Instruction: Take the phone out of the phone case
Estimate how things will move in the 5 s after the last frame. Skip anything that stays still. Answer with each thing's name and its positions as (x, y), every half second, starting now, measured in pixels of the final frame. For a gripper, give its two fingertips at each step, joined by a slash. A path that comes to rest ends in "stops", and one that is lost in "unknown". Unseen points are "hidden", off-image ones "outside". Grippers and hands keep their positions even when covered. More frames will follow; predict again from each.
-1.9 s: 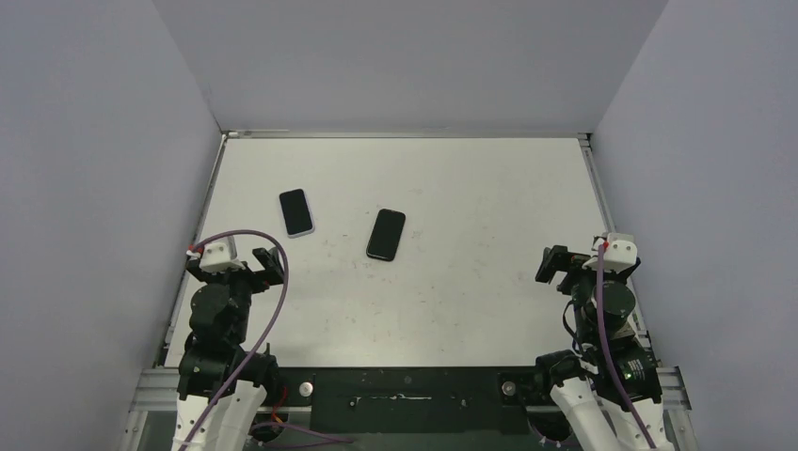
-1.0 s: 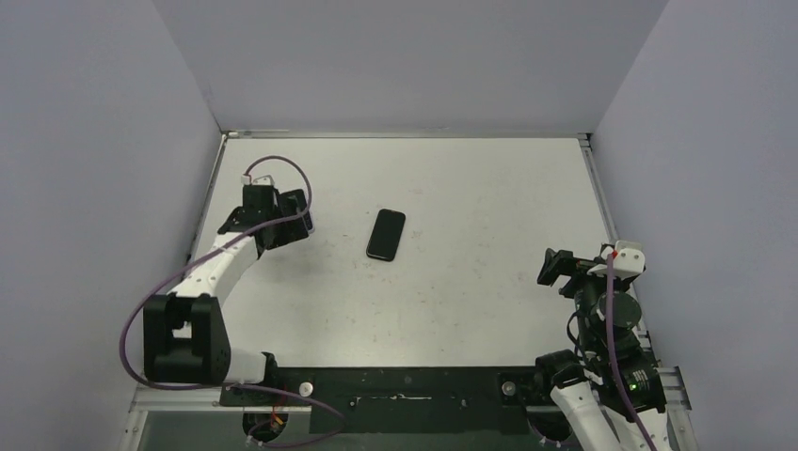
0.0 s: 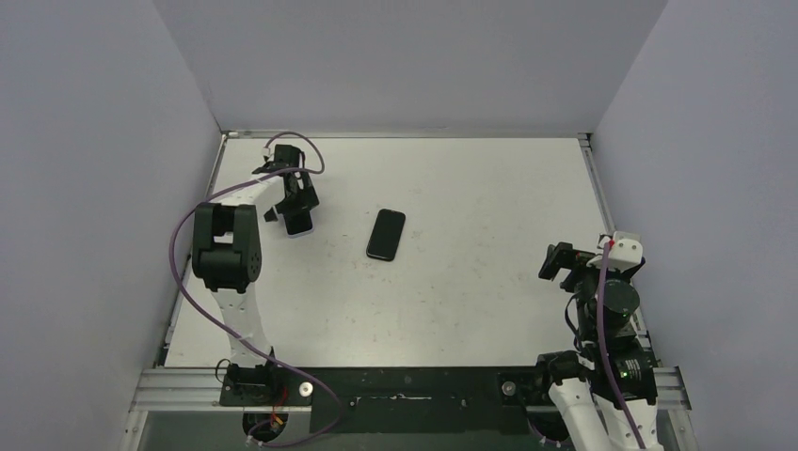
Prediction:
black smartphone: (295, 212) (296, 213) (305, 222) (338, 235) (354, 253) (372, 260) (377, 267) (377, 267) (402, 256) (428, 248) (424, 239)
lavender phone case: (295, 212) (296, 213) (305, 222) (338, 235) (354, 253) (372, 260) (377, 267) (377, 267) (402, 256) (428, 248) (424, 239)
robot's left gripper: (275, 219)/(307, 209) (283, 219)/(308, 210) (289, 229)/(313, 225) (329, 229)/(354, 239) (352, 231)/(368, 257) (374, 243)/(376, 273) (378, 250)/(373, 278) (375, 254)/(370, 283) (353, 220)/(379, 257) (371, 227)/(399, 234) (398, 223)/(413, 221)
robot's right gripper: (551, 245)/(598, 253) (549, 245)/(597, 252) (540, 242)/(587, 246) (492, 241)/(529, 235) (458, 260)/(485, 251) (407, 264)/(429, 253) (384, 282)/(398, 272) (389, 283)/(391, 280) (427, 264)/(430, 263) (430, 267)/(432, 267) (425, 258)/(426, 258)

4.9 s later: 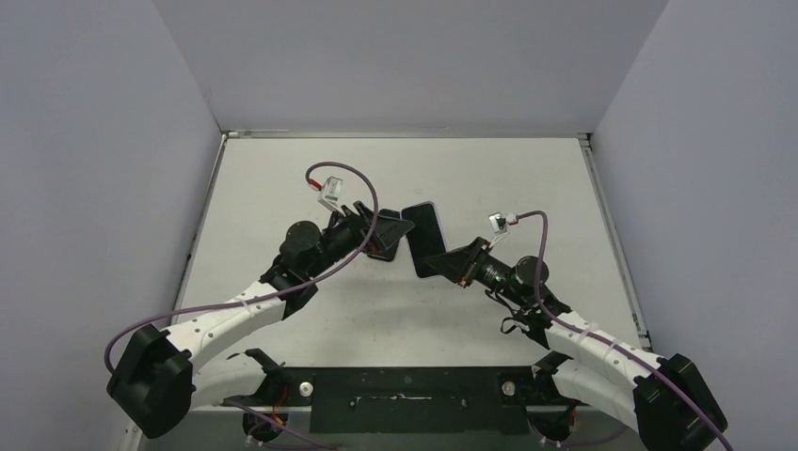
black smartphone: (425, 239) (418, 235) (408, 227) (396, 218) (396, 217) (394, 213) (389, 211) (389, 215) (379, 219) (380, 235) (380, 238)
lavender phone case: (425, 239) (418, 235) (408, 227) (396, 218) (396, 217) (394, 213) (389, 211) (389, 215) (379, 219) (380, 235) (380, 238)
robot's left gripper: (395, 222)/(412, 221) (415, 225)/(416, 223) (405, 215)/(406, 215) (384, 206)/(385, 204) (388, 210)/(388, 208) (386, 207)/(386, 204) (380, 205)/(380, 201) (382, 207)/(383, 203) (368, 204)/(369, 202) (381, 224)/(382, 225) (382, 224)/(383, 225)
robot's right gripper: (426, 258)/(427, 258) (420, 256)/(421, 255) (418, 251)/(421, 246) (405, 262)/(411, 254) (397, 251)/(401, 245) (396, 247)/(397, 245) (389, 244)/(392, 240) (390, 257)/(393, 250) (403, 270)/(416, 240) (404, 284)/(410, 250) (394, 290)/(394, 263)

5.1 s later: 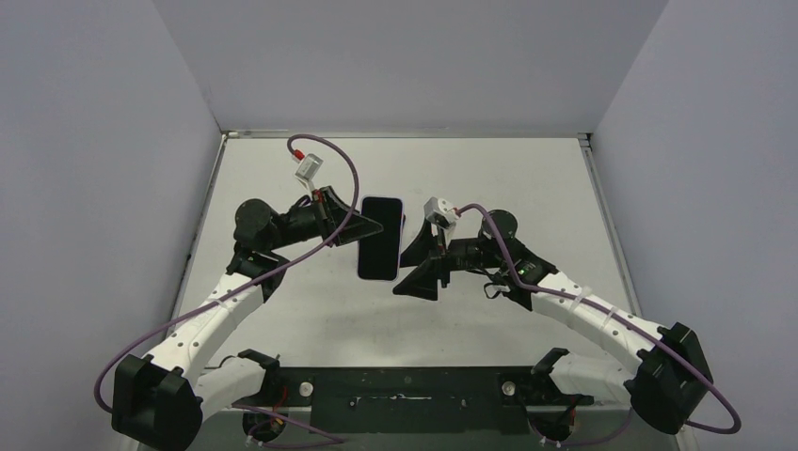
black smartphone: (380, 238) (380, 237) (382, 235) (382, 234) (382, 231) (380, 229) (374, 222) (375, 221) (377, 218) (382, 220) (387, 222)
lavender phone case: (380, 238) (380, 237) (382, 235) (382, 234) (382, 231) (380, 229) (374, 222) (375, 221) (377, 218) (382, 220) (387, 222)
robot's left gripper: (382, 223)/(382, 224) (383, 221)/(383, 222) (384, 221)/(384, 222) (386, 219)/(386, 220) (387, 217)/(387, 217) (381, 209)/(382, 209) (370, 208)/(371, 207) (370, 207)/(371, 205) (373, 205)/(374, 203) (374, 206)/(375, 204) (384, 209)/(384, 208)
robot's right gripper: (393, 288)/(392, 265) (389, 284)/(387, 266) (388, 281)/(387, 273) (388, 280)/(387, 272) (387, 271)/(387, 263) (396, 261)/(404, 241) (410, 252)/(431, 236) (402, 246)/(411, 247) (401, 247)/(408, 249) (400, 246)/(405, 248) (396, 243)/(400, 244)

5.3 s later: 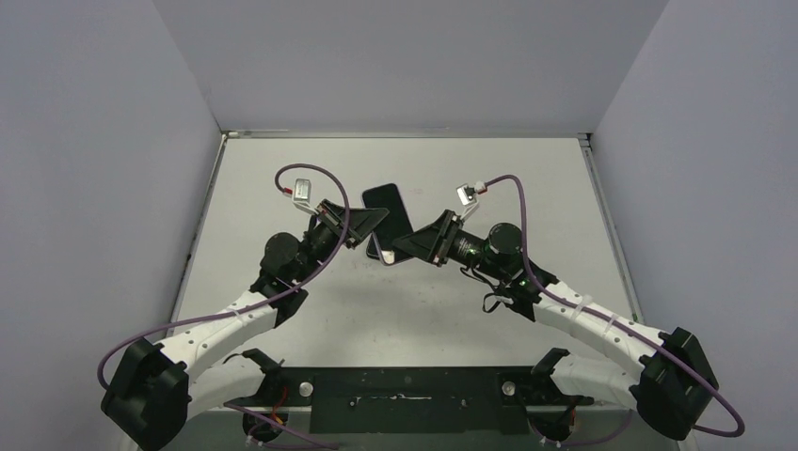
black smartphone: (389, 223) (388, 222) (393, 218) (397, 212) (398, 209) (398, 207) (397, 212) (395, 220) (396, 230) (455, 221) (488, 211)
lavender phone case: (389, 223) (388, 222) (393, 218) (397, 212) (398, 209) (398, 207) (394, 202) (386, 193) (376, 184) (347, 192) (334, 211)
robot's left gripper: (387, 211)/(388, 209) (378, 211)/(379, 211) (365, 217)/(370, 219) (375, 233)/(380, 234) (380, 235)/(385, 237) (383, 237)/(388, 240) (384, 237)/(389, 239) (395, 218)/(396, 218) (372, 191)/(373, 190) (339, 202)/(342, 201) (327, 218)/(330, 217)
robot's right gripper: (393, 242)/(395, 242) (390, 244)/(391, 244) (400, 233)/(401, 233) (402, 229)/(402, 229) (402, 225)/(403, 226) (402, 225)/(403, 225) (401, 226)/(401, 226) (400, 228)/(400, 229) (398, 250)/(399, 250) (462, 225)/(464, 227) (488, 225)/(490, 227)

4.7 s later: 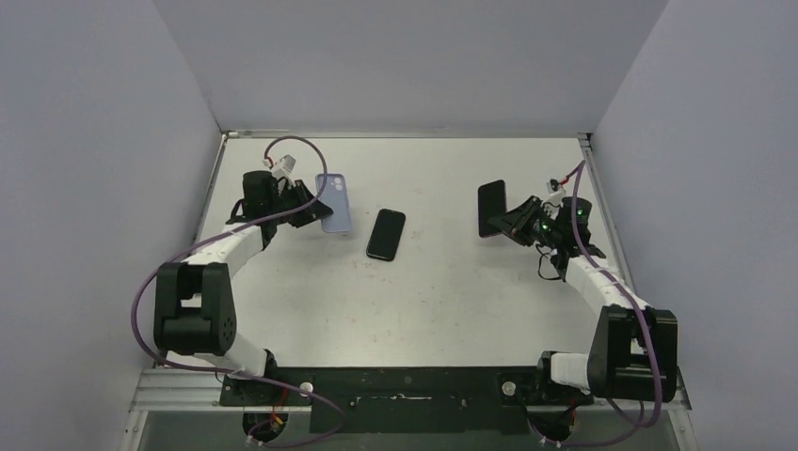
phone in black case: (385, 234) (385, 234) (385, 234) (385, 234) (385, 234) (385, 234) (385, 234) (385, 234) (385, 234) (386, 237) (389, 253)
robot's left gripper: (328, 212)/(331, 211) (327, 223)/(329, 222) (314, 220)/(326, 217) (296, 220)/(323, 213) (316, 218)/(350, 219) (325, 232)/(360, 237) (353, 233)/(386, 238) (375, 225)/(408, 233) (369, 226)/(401, 234) (374, 231)/(404, 236) (374, 250)/(401, 251)
robot's right gripper: (489, 221)/(491, 223) (484, 220)/(486, 222) (480, 218)/(487, 225) (485, 217)/(509, 232) (482, 225)/(513, 232) (497, 223)/(531, 225) (497, 228)/(530, 233) (497, 232)/(531, 236) (495, 234)/(529, 236) (480, 244)/(511, 244) (435, 275)/(462, 272)

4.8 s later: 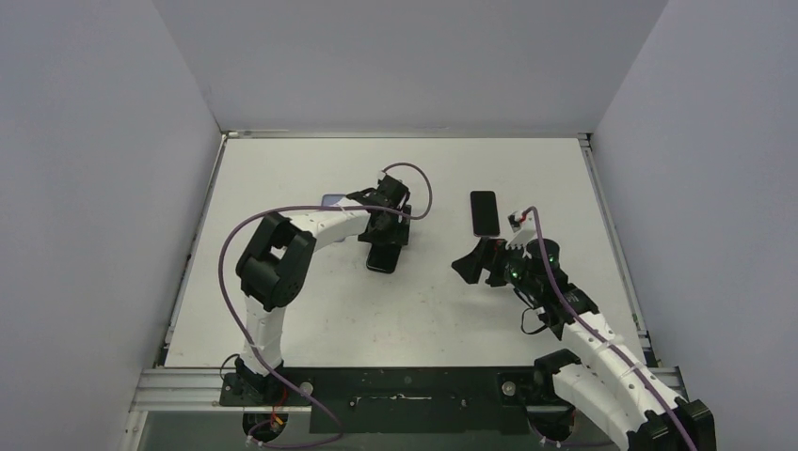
phone in black case: (387, 247) (394, 265) (399, 268) (401, 267) (403, 264) (411, 257) (416, 252) (411, 266) (409, 276) (409, 277) (391, 259)
robot's left gripper: (374, 241)/(400, 244) (381, 263)/(407, 258) (389, 271)/(412, 258) (392, 271)/(410, 252) (393, 267)/(406, 244) (394, 261)/(408, 240) (370, 223)/(399, 233) (382, 224)/(394, 262) (402, 250)/(401, 286) (407, 267)/(406, 279) (400, 266)/(400, 270)
robot's right gripper: (453, 264)/(481, 262) (409, 283)/(436, 281) (398, 277)/(421, 279) (392, 274)/(410, 275) (390, 279)/(402, 277) (403, 276)/(407, 275) (425, 272)/(429, 270) (420, 282)/(422, 277) (418, 286)/(419, 280) (418, 288)/(419, 282) (415, 286)/(420, 260)

